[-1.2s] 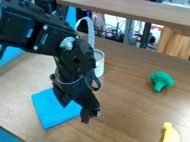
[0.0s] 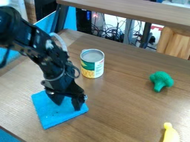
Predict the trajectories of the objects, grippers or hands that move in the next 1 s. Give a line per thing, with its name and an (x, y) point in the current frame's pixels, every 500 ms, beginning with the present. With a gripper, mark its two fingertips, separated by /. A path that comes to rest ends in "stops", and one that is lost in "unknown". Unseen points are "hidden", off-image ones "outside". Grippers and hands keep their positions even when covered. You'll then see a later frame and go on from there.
blue folded cloth: (59, 105) (62, 99) (53, 80)
black robot gripper: (59, 105)/(77, 110) (62, 100)/(80, 106) (53, 82)/(70, 86)

